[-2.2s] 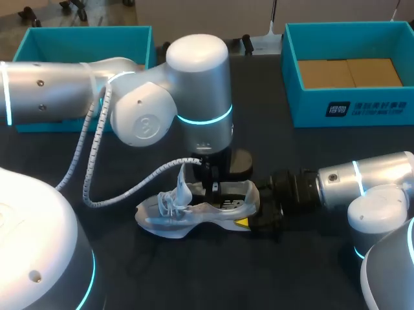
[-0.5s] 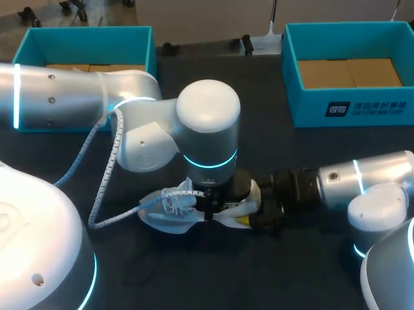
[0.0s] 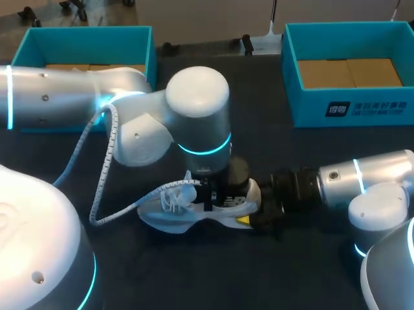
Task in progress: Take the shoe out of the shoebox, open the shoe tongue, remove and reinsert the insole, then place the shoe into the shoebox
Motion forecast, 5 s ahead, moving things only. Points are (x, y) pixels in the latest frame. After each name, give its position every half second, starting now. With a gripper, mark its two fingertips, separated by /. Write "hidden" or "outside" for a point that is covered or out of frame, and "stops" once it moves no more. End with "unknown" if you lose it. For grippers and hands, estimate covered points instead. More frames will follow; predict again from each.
black and blue insole: (202, 206) (201, 202) (201, 200) (202, 197) (205, 196) (206, 196) (206, 196) (206, 196) (208, 194) (210, 192) (211, 191)
robot's left gripper: (212, 202)/(212, 203) (206, 194)/(206, 195) (202, 189)/(202, 190) (205, 187)/(205, 188) (217, 178)/(217, 198) (216, 180)/(214, 202) (218, 184)/(216, 206) (224, 189)/(224, 203) (228, 188)/(228, 188) (230, 181)/(233, 197) (224, 182)/(231, 209)

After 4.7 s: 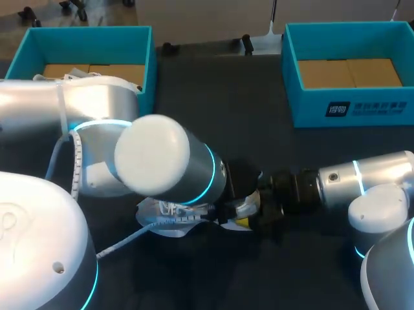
black and blue insole: (210, 192) (211, 191) (213, 190) (214, 190) (214, 189) (214, 189) (220, 186) (234, 174) (254, 139) (254, 111) (253, 94)
robot's left gripper: (227, 181)/(233, 208) (224, 183)/(230, 205) (227, 189)/(228, 192) (234, 184)/(237, 192) (232, 182)/(236, 199) (230, 186)/(234, 200) (237, 187)/(238, 188) (251, 163)/(252, 165) (269, 133)/(270, 134) (267, 101)/(268, 102) (267, 88)/(267, 89)

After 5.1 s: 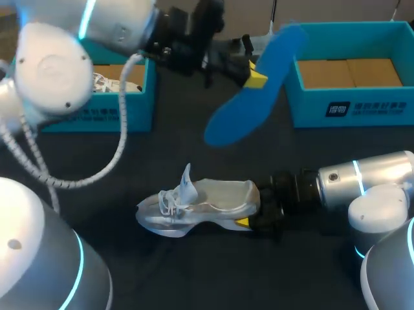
black and blue insole: (254, 90) (232, 84) (217, 69) (203, 59) (191, 55) (179, 52) stops
robot's left gripper: (264, 81)/(265, 82) (240, 74)/(240, 76) (226, 50)/(226, 52) (197, 42)/(197, 43) (184, 41)/(183, 42) (177, 40)/(177, 41) stops
robot's right gripper: (235, 222)/(234, 196) (235, 222)/(234, 196) (235, 222)/(234, 196) (235, 222)/(234, 196) (235, 222)/(234, 196) (236, 222)/(235, 196) (245, 220)/(243, 188) (248, 211)/(246, 180) (245, 207)/(244, 175) (240, 203)/(240, 172) (240, 206)/(240, 175)

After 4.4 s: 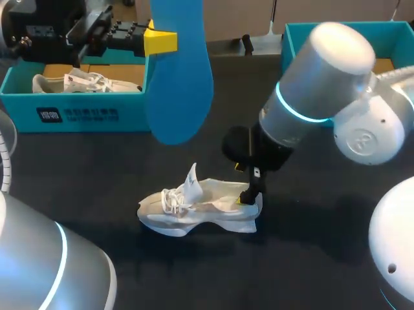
white sneaker: (200, 207) (200, 207) (200, 207) (200, 207) (200, 207) (200, 207) (201, 204) (196, 195) (191, 185) (196, 184) (204, 183)
robot's right gripper: (240, 204)/(240, 172) (240, 206)/(240, 174) (232, 203)/(231, 171) (226, 191)/(223, 162) (222, 196)/(220, 168) (222, 195)/(222, 178) (220, 188)/(220, 187) (219, 182)/(219, 181) (213, 184)/(215, 183) (214, 187)/(215, 186) (222, 193)/(224, 193)

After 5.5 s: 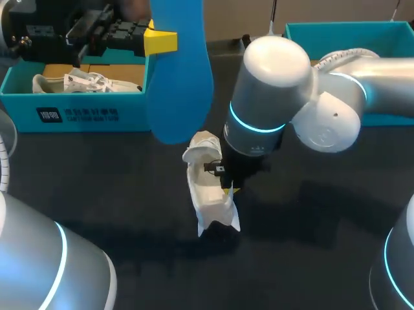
robot's left gripper: (178, 40)/(177, 41) (178, 40)/(177, 41) (178, 40)/(177, 41) (178, 40)/(177, 41) (178, 40)/(177, 41) (178, 40)/(177, 41) (178, 40)/(177, 41) (178, 40)/(177, 41) (178, 40)/(177, 41) (174, 38)/(173, 40) (171, 59)/(170, 61)
robot's right gripper: (227, 192)/(228, 192) (232, 192)/(233, 192) (230, 194)/(238, 194) (223, 183)/(254, 184) (239, 172)/(271, 175) (249, 136)/(276, 144) (268, 122)/(286, 134) (259, 96)/(271, 116) (256, 91)/(261, 113) (258, 82)/(261, 111) (257, 80)/(261, 109)

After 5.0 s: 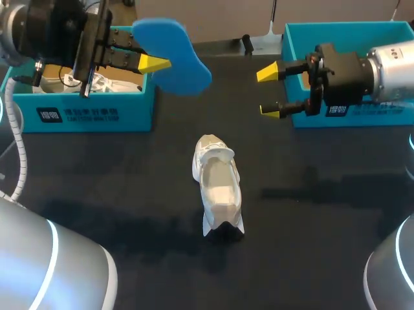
black and blue insole: (173, 57) (180, 62) (188, 67) (195, 72) (197, 84) (199, 95) (201, 105) (204, 112) (207, 120) (208, 120) (211, 119)
robot's left gripper: (171, 59)/(170, 61) (176, 54)/(175, 56) (187, 66)/(186, 68) (193, 73)/(193, 75) (195, 95)/(195, 96) (202, 101)/(202, 103) (200, 110)/(200, 111) (203, 120)/(203, 121) (208, 126)/(207, 127) (208, 126)/(208, 127) (212, 123)/(211, 124)
robot's right gripper: (257, 80)/(261, 109) (258, 80)/(261, 109) (258, 80)/(261, 109) (257, 80)/(260, 109) (257, 80)/(260, 109) (257, 80)/(260, 109) (257, 80)/(260, 109) (257, 80)/(260, 109) (255, 81)/(259, 109) (254, 86)/(257, 114) (244, 95)/(246, 122)

